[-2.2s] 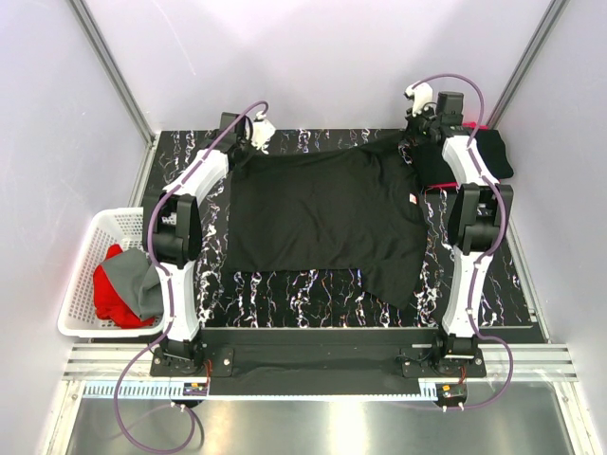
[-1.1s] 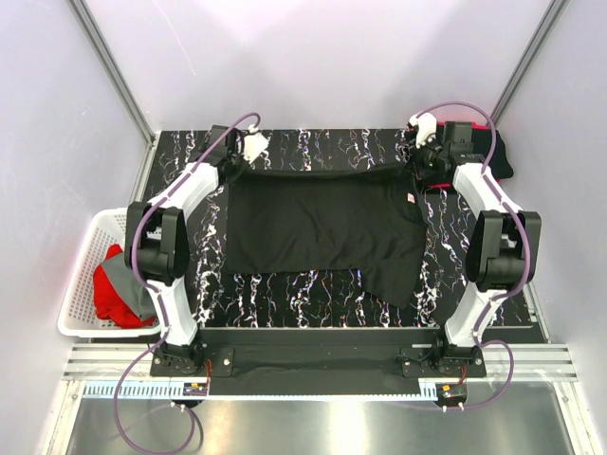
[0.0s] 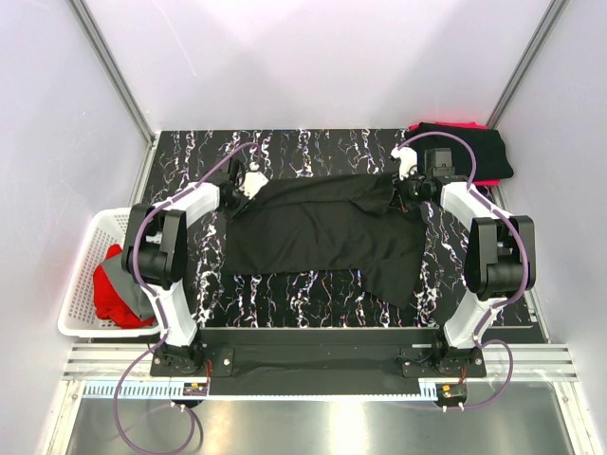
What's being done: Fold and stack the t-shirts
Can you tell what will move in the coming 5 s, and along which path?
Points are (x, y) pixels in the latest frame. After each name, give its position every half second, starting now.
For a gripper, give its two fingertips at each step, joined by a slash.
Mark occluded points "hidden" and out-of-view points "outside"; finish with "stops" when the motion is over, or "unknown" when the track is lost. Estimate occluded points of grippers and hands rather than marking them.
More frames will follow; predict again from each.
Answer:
left gripper: (231, 213)/(238, 216) (228, 198)/(234, 201) stops
right gripper: (390, 205)/(402, 210) (393, 206)/(405, 212) (393, 187)/(404, 195) (388, 197)/(401, 203) (371, 219)/(387, 222) (371, 210)/(387, 213) (372, 201)/(387, 204) (368, 201)/(385, 202) (366, 204)/(382, 202) (371, 208)/(387, 206) (382, 207)/(397, 205)

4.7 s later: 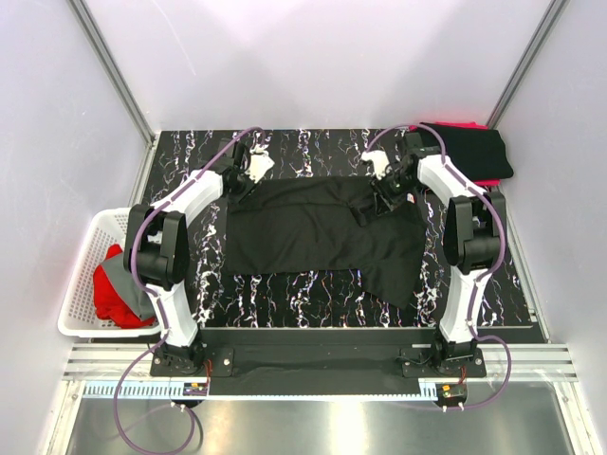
black t-shirt: (330, 229) (330, 229) (330, 229) (330, 229) (330, 229) (330, 229) (330, 229) (330, 229) (330, 229) (328, 225) (324, 215)
left gripper: (231, 200)/(238, 203) (231, 200)/(238, 203) (232, 201)/(238, 204) (232, 202)/(239, 205) (232, 202)/(239, 205) (233, 201)/(240, 204) (233, 200)/(240, 203) (232, 196)/(239, 199) (229, 188)/(236, 192) (229, 187)/(236, 190) (230, 178)/(234, 180)
right gripper: (377, 211)/(393, 209) (384, 205)/(398, 203) (384, 204)/(398, 202) (383, 207)/(398, 204) (385, 210)/(400, 205) (387, 219)/(403, 213) (388, 224)/(405, 218) (393, 210)/(408, 208) (404, 184)/(416, 188) (404, 183)/(413, 185) (402, 178)/(405, 178)

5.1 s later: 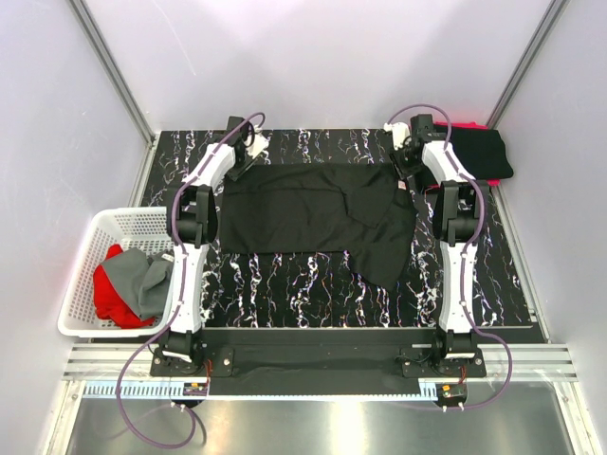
left gripper: (230, 177)/(234, 179) (219, 150)/(231, 154) (222, 193)/(232, 199) (222, 204)/(232, 210) (222, 205)/(232, 211) (221, 206)/(232, 211) (209, 227)/(218, 234) (214, 237)/(223, 243) (220, 247)/(227, 253) (222, 241)/(226, 243) (222, 230)/(226, 232)
right gripper: (400, 176)/(404, 176) (406, 167)/(417, 172) (403, 267)/(417, 271) (393, 285)/(410, 285) (390, 286)/(407, 285) (388, 283)/(402, 283) (388, 282)/(401, 281) (389, 280)/(398, 280) (390, 278)/(395, 279) (394, 267)/(399, 268) (398, 233)/(402, 234)

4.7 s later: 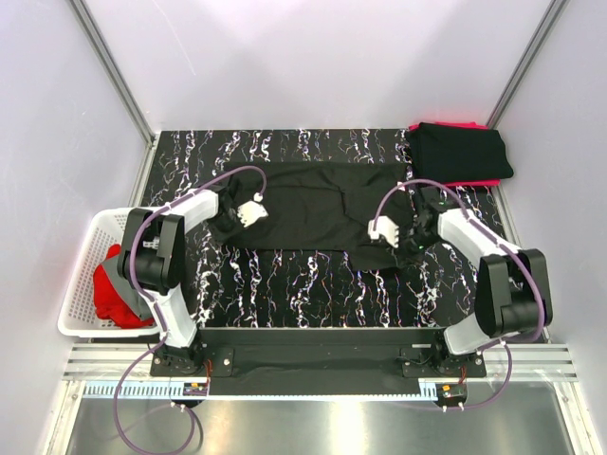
black t-shirt: (322, 209) (318, 204) (317, 198) (317, 194) (318, 190) stops
left gripper: (221, 238)/(225, 241) (224, 222)/(228, 224) (223, 213)/(227, 214) (227, 193)/(231, 195) (230, 187)/(233, 189) (230, 187)/(233, 189) (226, 185)/(234, 190) (230, 192)/(239, 197) (229, 204)/(237, 209) stops
right gripper: (398, 259)/(402, 260) (398, 210)/(402, 211) (396, 184)/(400, 185) (392, 163)/(395, 164) (384, 151)/(388, 152) (381, 147)/(384, 148) (378, 145)/(389, 150) (371, 162)/(384, 168) (353, 184)/(368, 187) (355, 184)/(370, 188) (356, 173)/(366, 177)

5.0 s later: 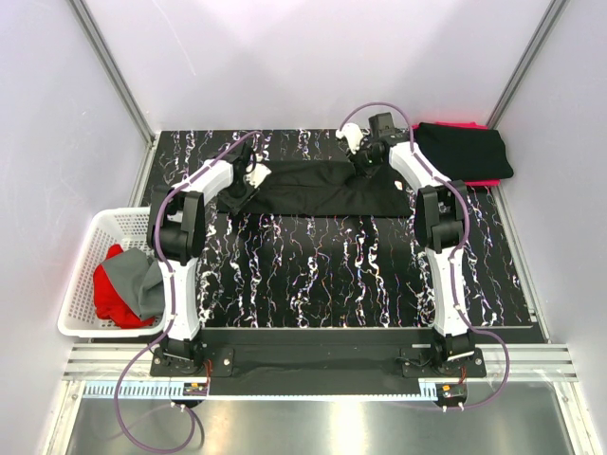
black t-shirt: (316, 189) (316, 189) (315, 192) (314, 195) (314, 201) (313, 224) (315, 238) (318, 235) (321, 221) stops
left gripper: (228, 206)/(236, 210) (228, 198)/(236, 202) (228, 206)/(235, 211) (228, 214)/(235, 219) (232, 229)/(238, 236) (258, 271)/(261, 286) (286, 287)/(289, 307) (314, 282)/(316, 302) (335, 271)/(337, 292) (314, 197)/(328, 208) (269, 264)/(281, 263)
right gripper: (356, 172)/(366, 176) (340, 155)/(353, 161) (348, 162)/(361, 169) (356, 170)/(368, 177) (363, 176)/(374, 183) (360, 178)/(369, 183) (352, 183)/(360, 186) (338, 172)/(348, 174) (327, 155)/(341, 158) (349, 138)/(358, 146) (356, 261)/(368, 270)

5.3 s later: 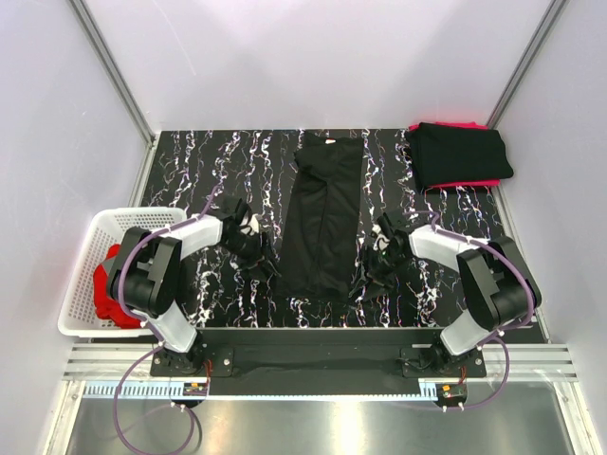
black t-shirt: (322, 219) (322, 219) (322, 219) (324, 211) (326, 196) (329, 188) (330, 187) (330, 187) (330, 186) (334, 183) (337, 180)
left gripper: (268, 280)/(282, 277) (272, 285)/(284, 281) (274, 290)/(280, 287) (282, 262)/(285, 260) (290, 224)/(293, 222) (295, 201)/(298, 199) (293, 194)/(299, 193) (289, 208)/(299, 204) (293, 232)/(303, 227) (295, 220)/(302, 216) (298, 208)/(301, 205)
right gripper: (349, 295)/(362, 298) (344, 292)/(356, 297) (344, 293)/(349, 295) (350, 273)/(353, 275) (357, 235)/(360, 237) (360, 207)/(363, 209) (357, 193)/(364, 197) (361, 213)/(370, 218) (361, 233)/(373, 236) (367, 221)/(374, 224) (372, 210)/(376, 212)

